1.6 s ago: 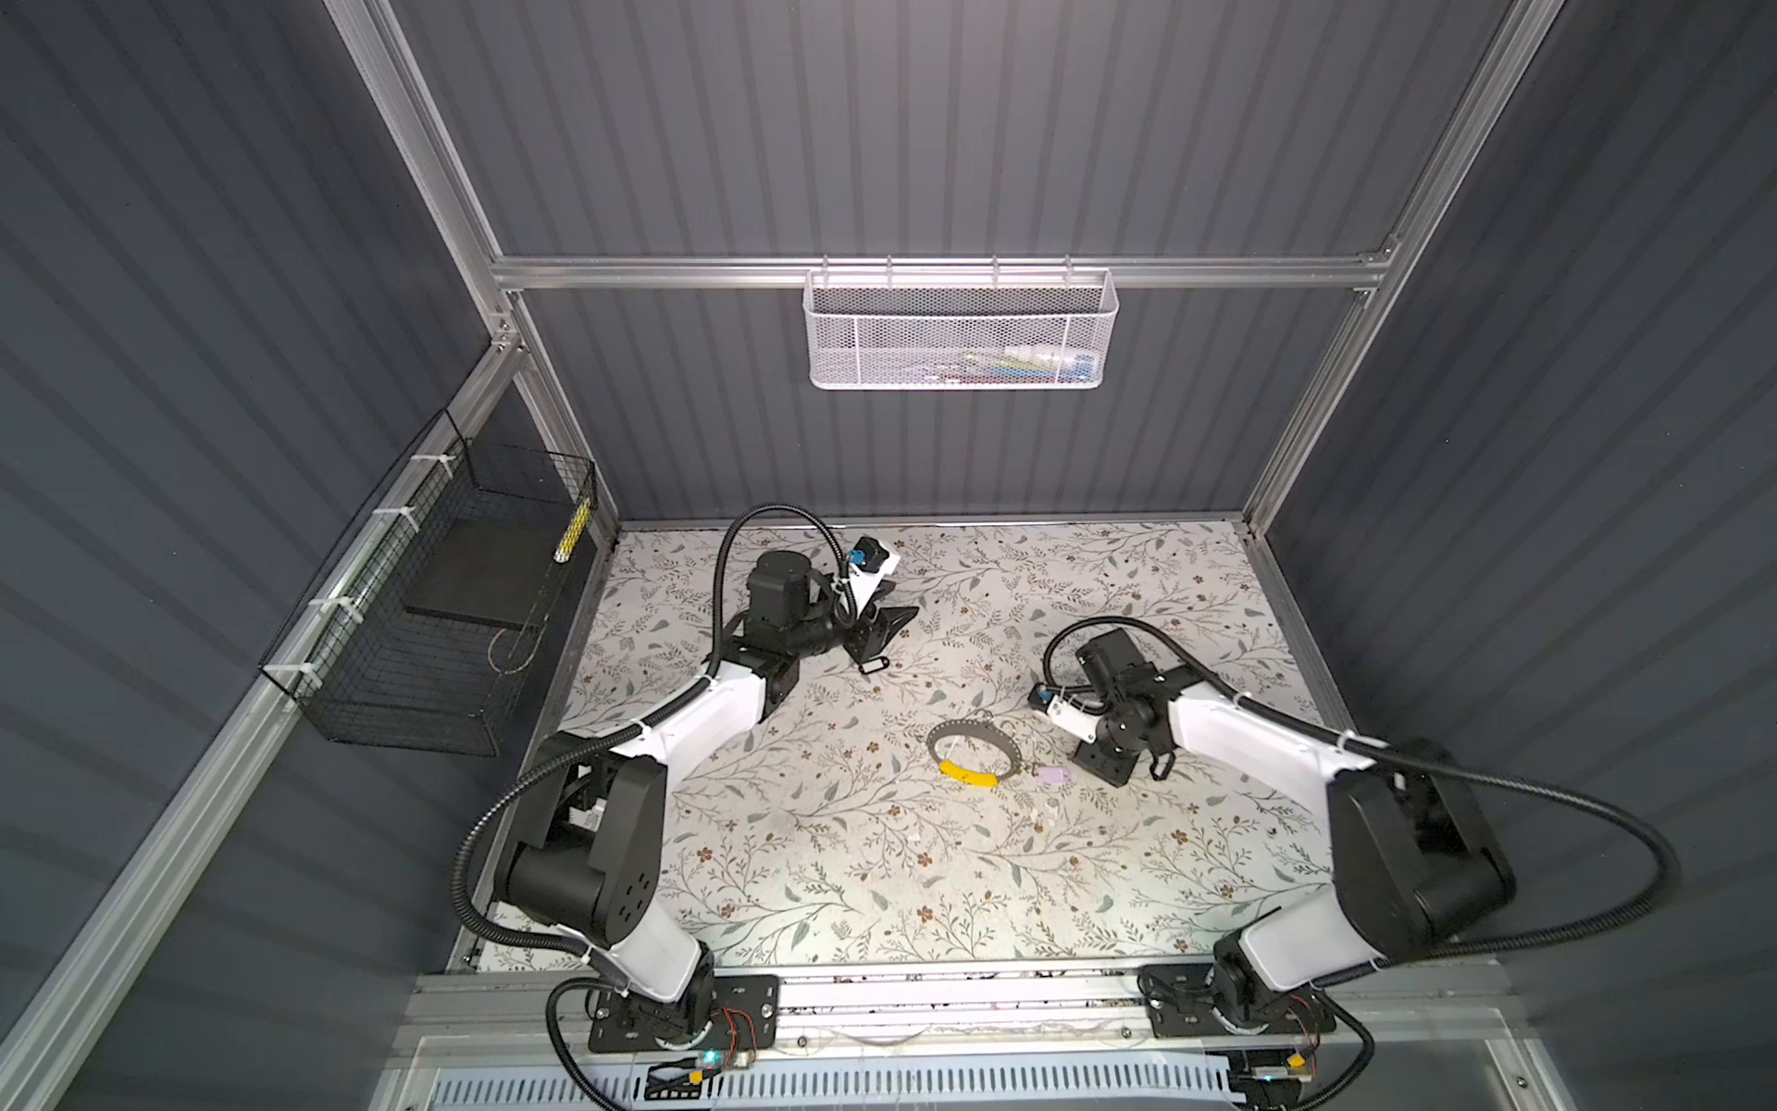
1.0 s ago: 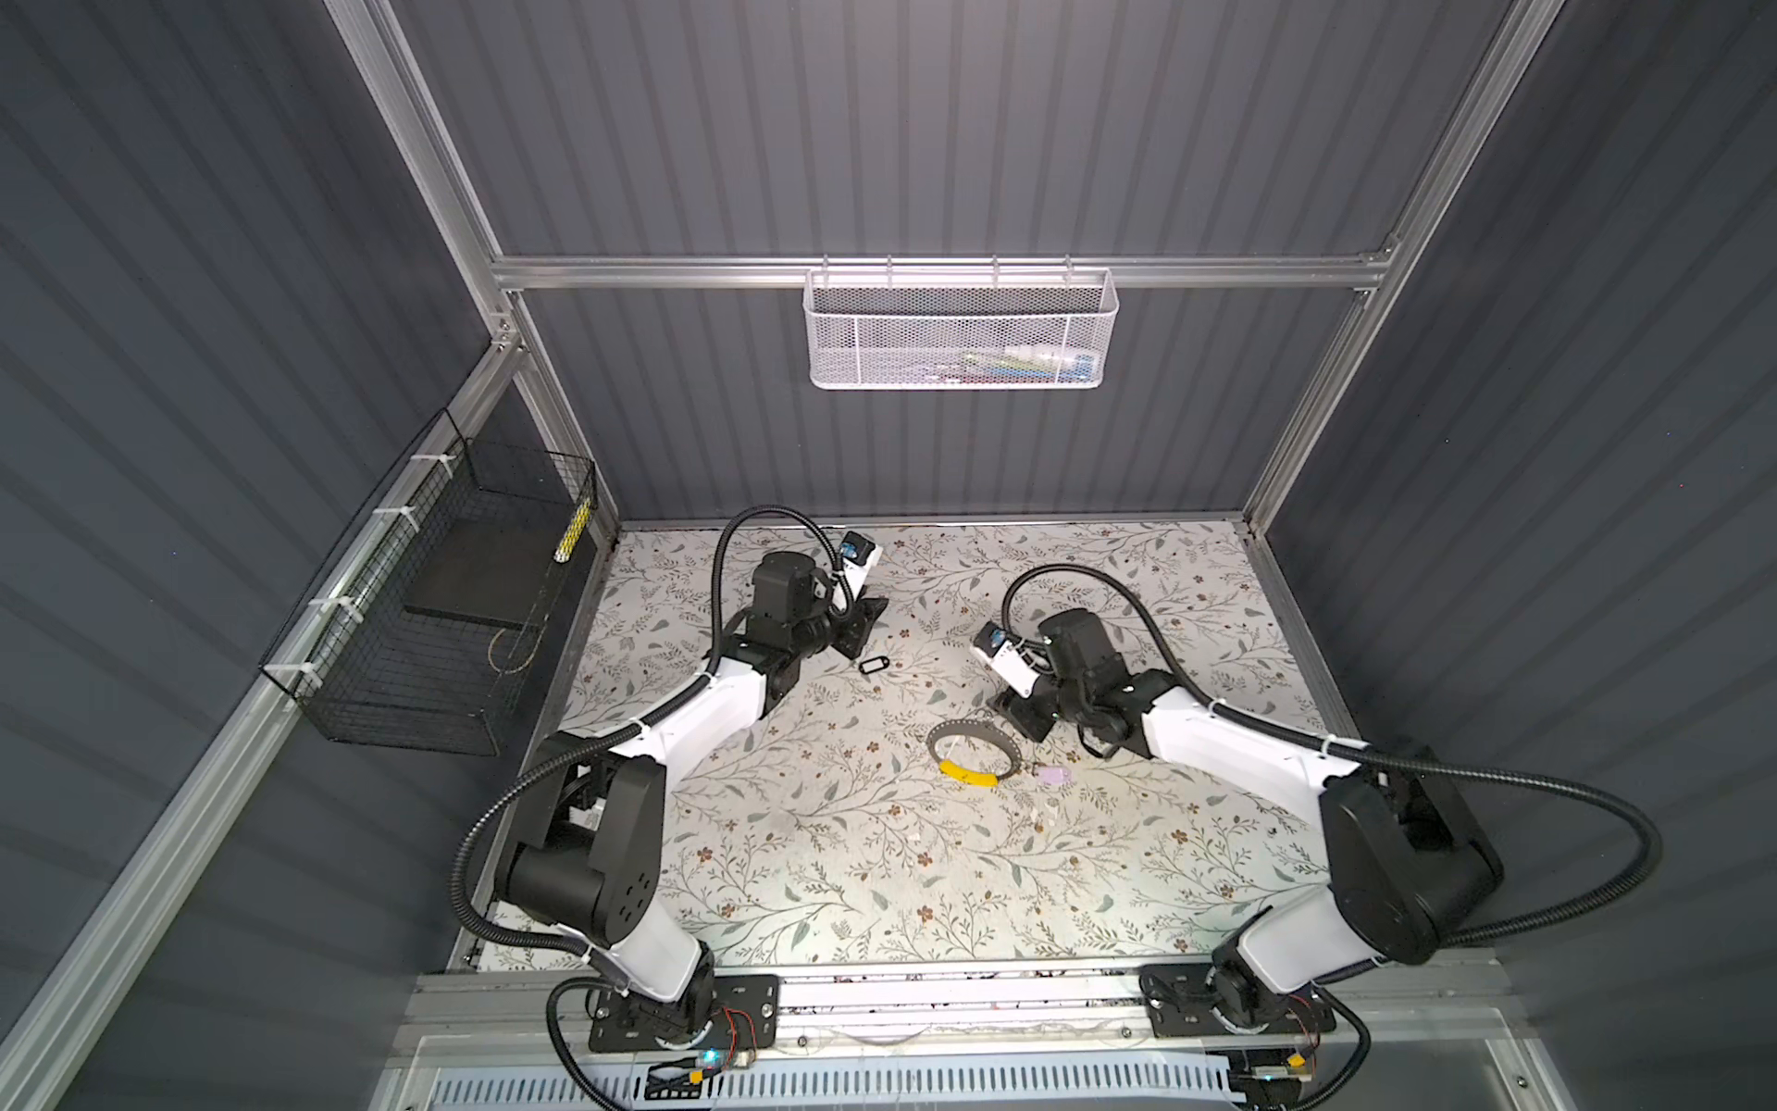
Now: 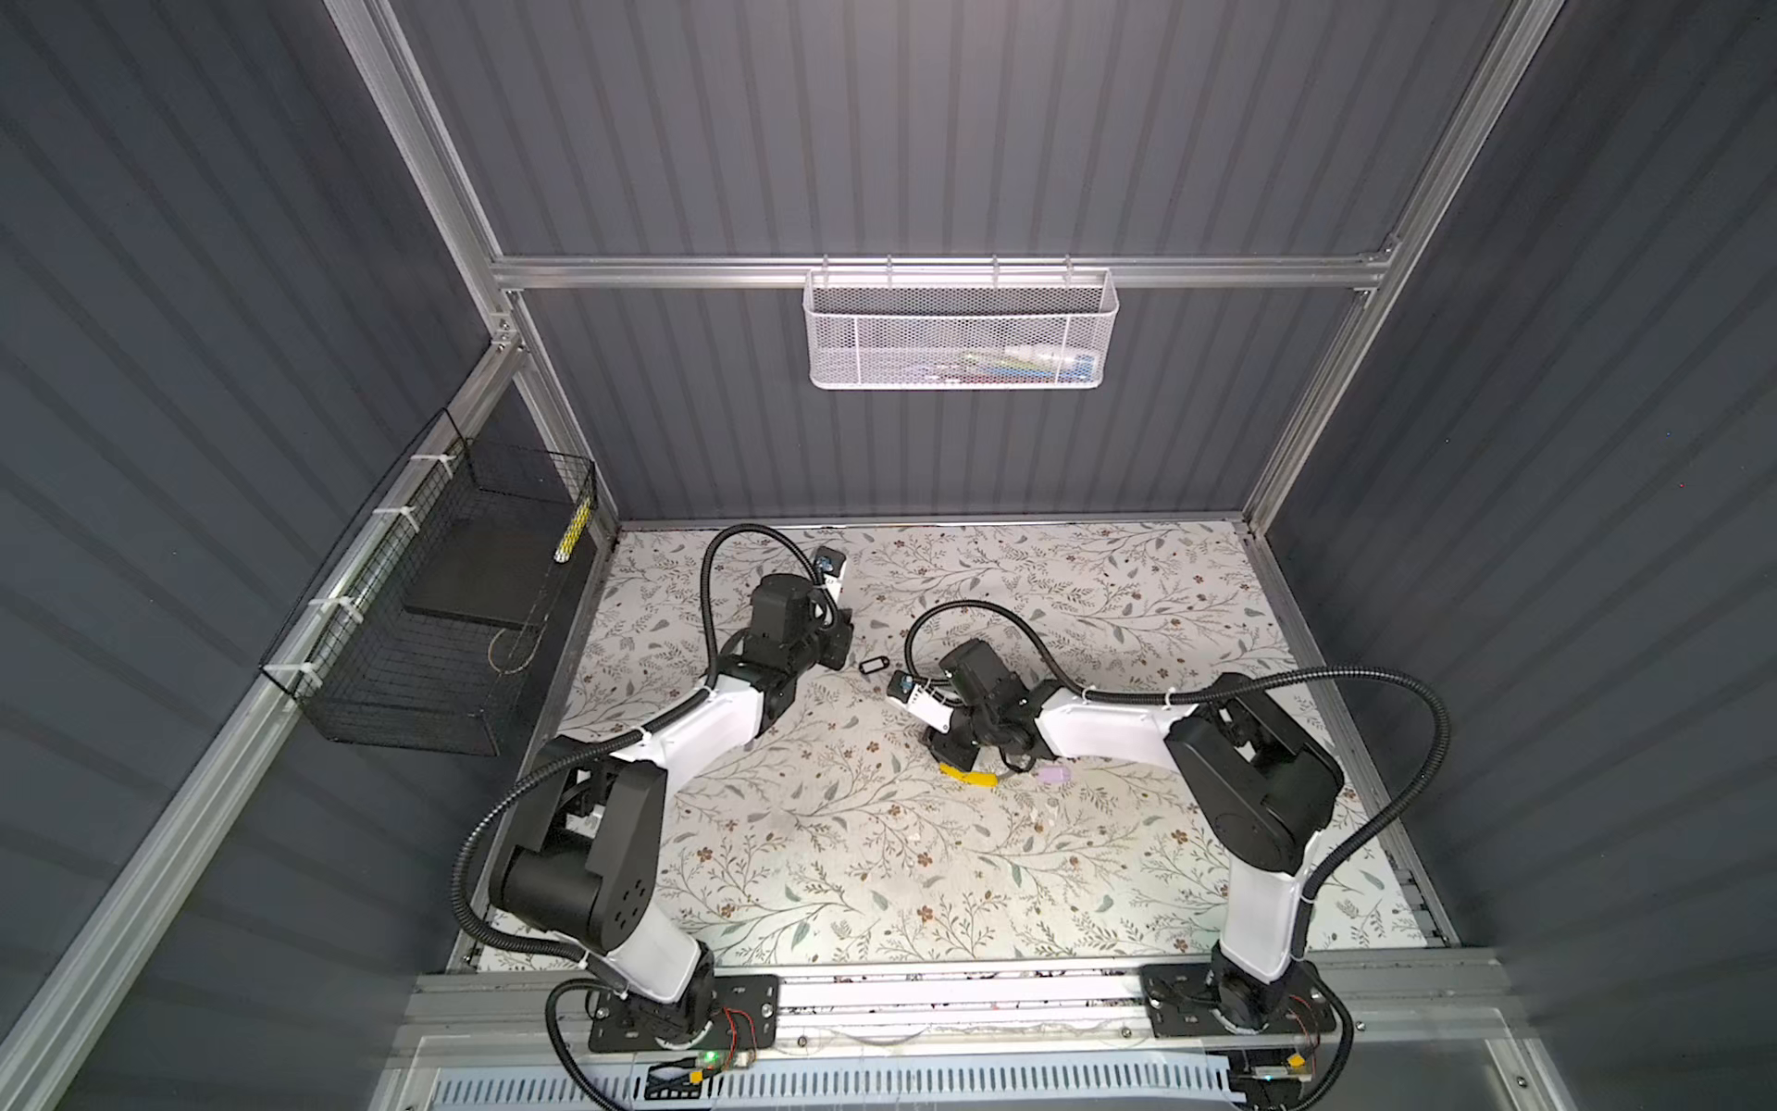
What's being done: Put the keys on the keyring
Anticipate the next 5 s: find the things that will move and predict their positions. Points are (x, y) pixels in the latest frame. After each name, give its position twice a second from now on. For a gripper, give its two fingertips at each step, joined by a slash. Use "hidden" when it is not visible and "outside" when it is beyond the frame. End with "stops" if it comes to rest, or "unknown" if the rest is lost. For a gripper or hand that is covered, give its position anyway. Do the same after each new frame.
large metal keyring with yellow grip and pink-tagged key: (975, 753) (975, 753) (975, 752) (968, 740) (947, 702) (968, 695) (964, 686) (965, 686) (966, 686) (972, 686) (970, 672)
robot's left gripper: (829, 606)/(849, 613) (829, 606)/(849, 615) (829, 606)/(850, 615) (837, 604)/(857, 614) (907, 615)/(916, 631) (930, 618)/(935, 638) (960, 627)/(962, 646) (960, 627)/(963, 646) (963, 624)/(965, 637) (969, 626)/(970, 633) (975, 622)/(975, 622)
robot's right gripper: (921, 741)/(929, 723) (921, 740)/(928, 724) (929, 740)/(932, 732) (930, 728)/(930, 727) (958, 672)/(958, 672) (968, 648)/(968, 648) (973, 640)/(973, 640) (974, 640)/(974, 640) (974, 639)/(974, 639) (974, 638)/(974, 637) (978, 641)/(985, 620)

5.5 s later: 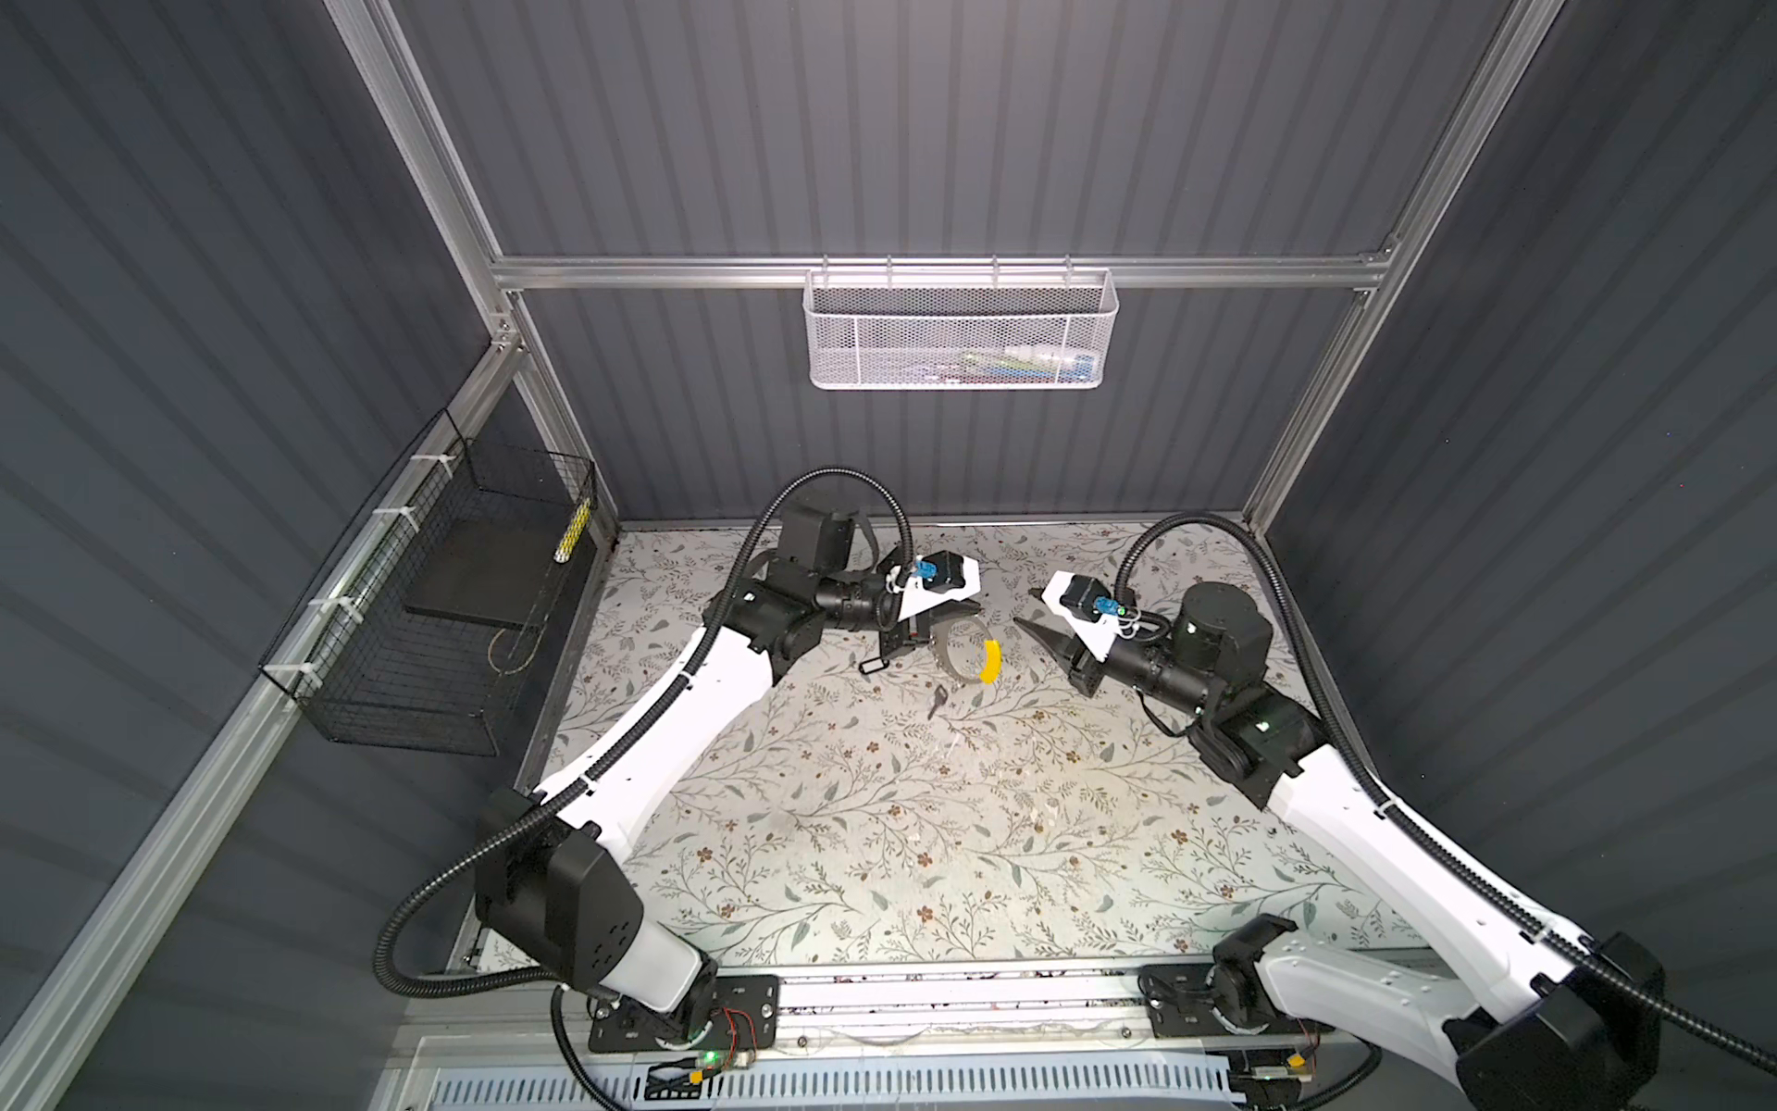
large metal keyring with yellow grip and pink-tagged key: (966, 650) (983, 669) (997, 669) (990, 666) (983, 662) (977, 668) (985, 677) stops
robot's right gripper: (1017, 617)/(1032, 593) (994, 629)/(1001, 614) (996, 626)/(997, 623) (1003, 627)/(1004, 627) (1001, 616)/(1001, 615) (999, 619)/(999, 619) stops

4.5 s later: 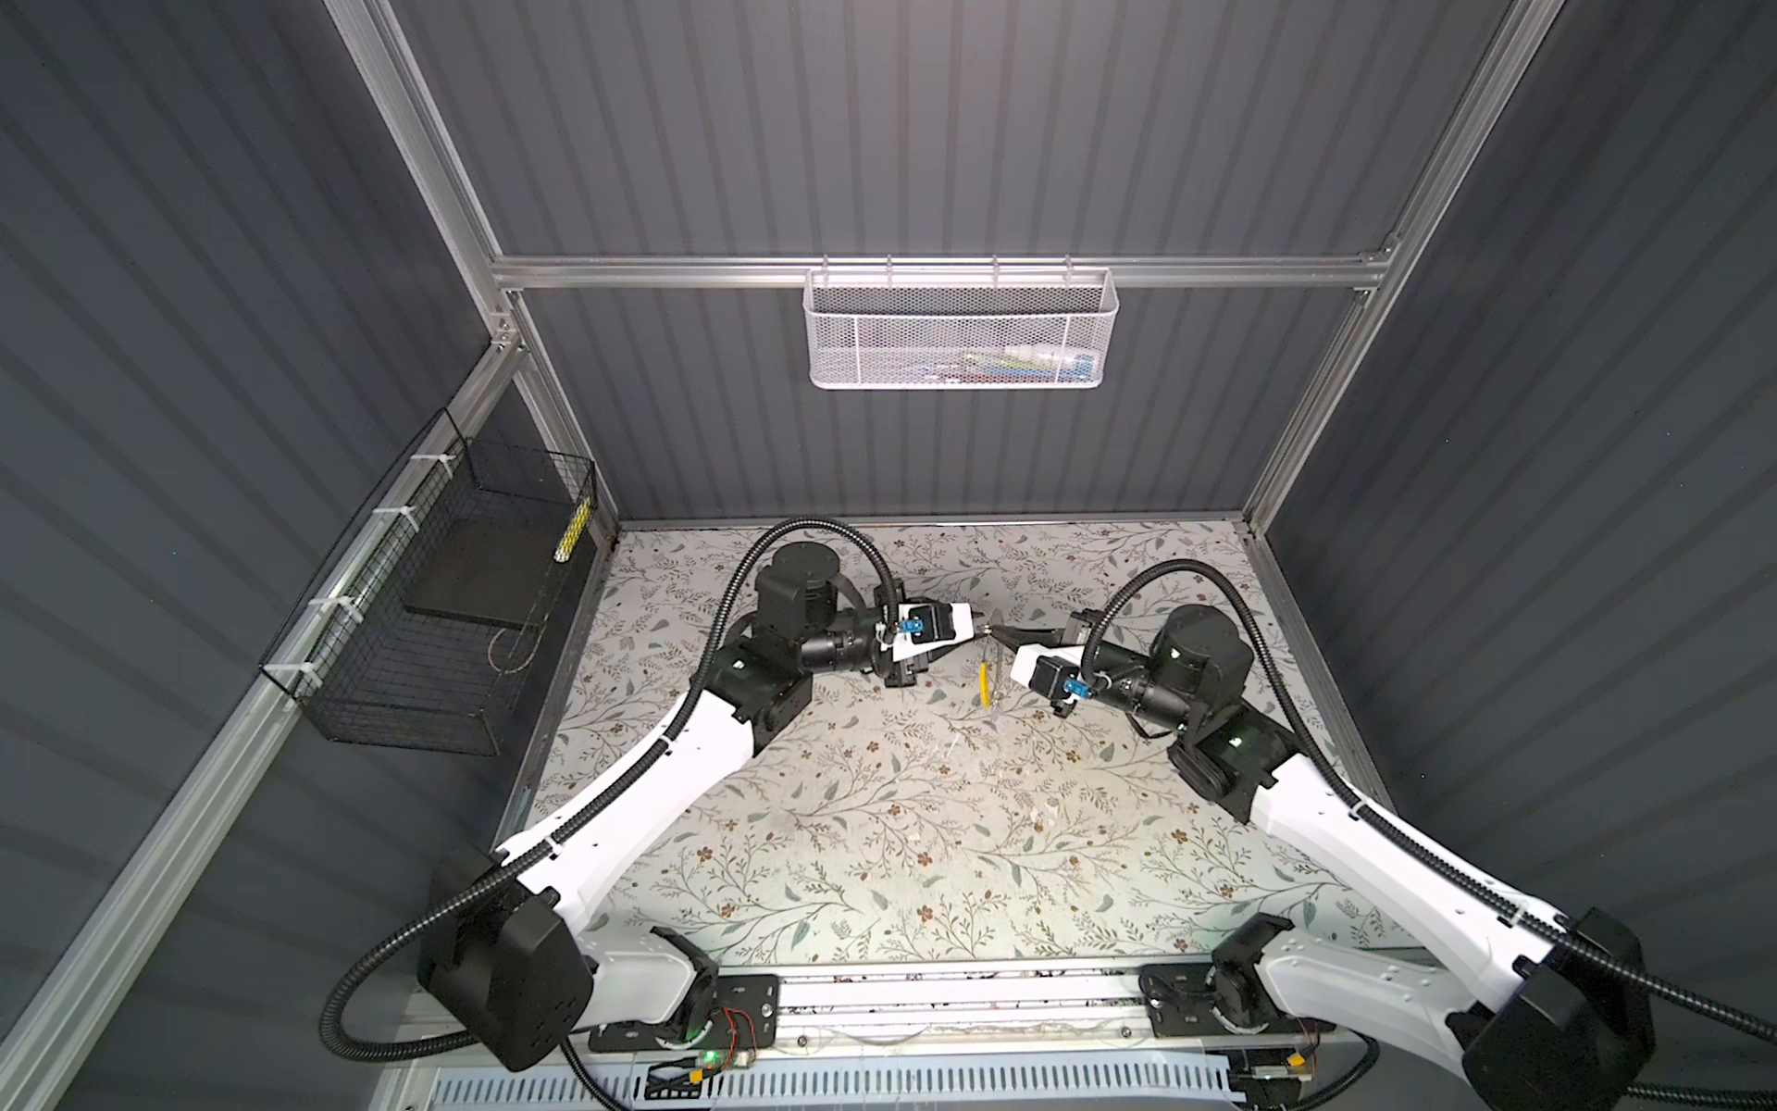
robot's right gripper: (992, 629)/(993, 629) (991, 632)/(992, 631) (1010, 633)/(1017, 617) (1011, 623)/(1019, 607) (1000, 618)/(1005, 605) (1000, 616)/(1000, 615) (1012, 621)/(1012, 621) (1008, 624)/(1008, 624) (1000, 626)/(1007, 606) (1024, 638)/(1034, 618) (1014, 618)/(1022, 601)

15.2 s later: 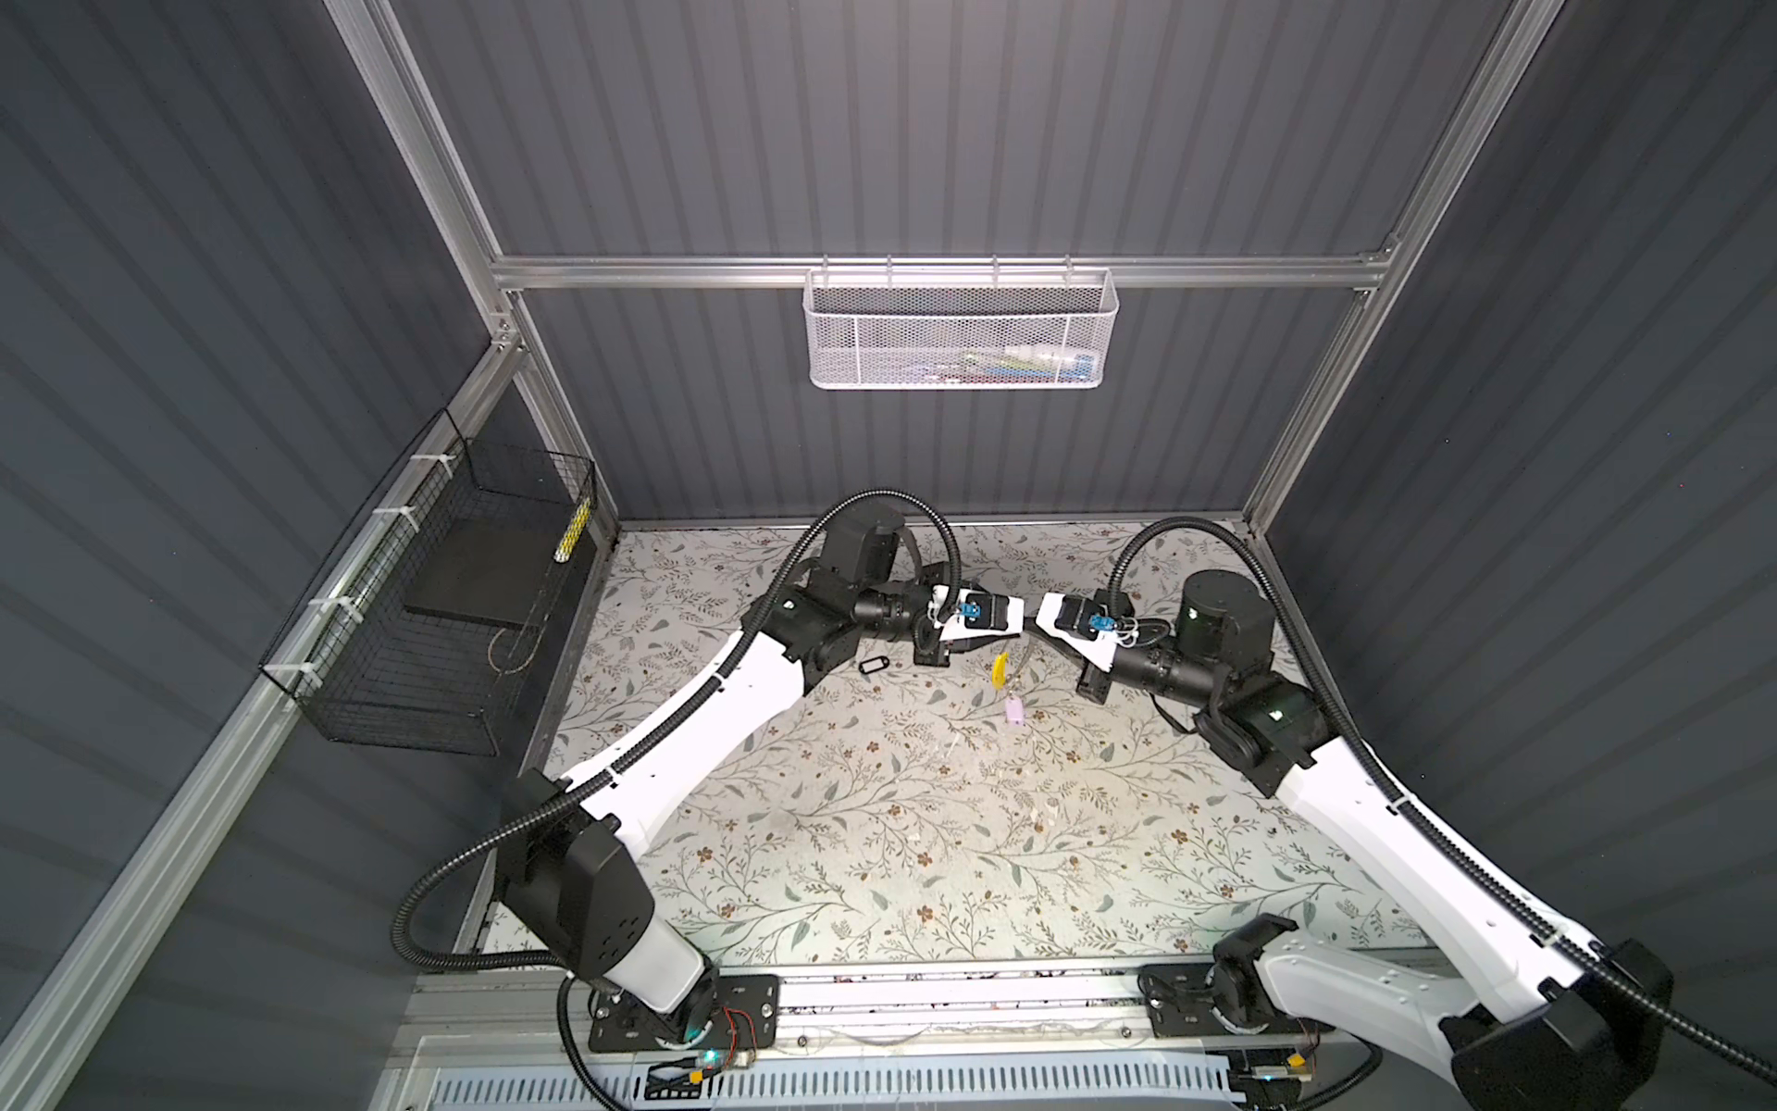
large metal keyring with yellow grip and pink-tagged key: (1011, 653) (1011, 656) (1019, 669) (986, 661) (1016, 669) (1014, 672) (1000, 670) (1006, 665) (1015, 673) (1016, 693) (1008, 703)
robot's left gripper: (1015, 610)/(1014, 631) (1012, 618)/(1011, 629) (1015, 624)/(1015, 625) (1002, 626)/(1002, 626) (1010, 621)/(1010, 621) (1010, 624)/(1010, 624) (1012, 624)/(1012, 624) (1000, 591)/(1001, 622) (933, 563)/(945, 587) (866, 618)/(883, 624) (852, 647)/(867, 641)
robot's right gripper: (1020, 623)/(1020, 622) (1021, 623)/(1021, 623) (1018, 629)/(1020, 622) (1032, 647)/(1040, 632) (1023, 634)/(1031, 618) (1018, 625)/(1023, 614) (1015, 624)/(1017, 619) (1023, 622)/(1023, 622) (1025, 631)/(1026, 630) (1023, 654)/(1024, 654) (1022, 661)/(1022, 661)

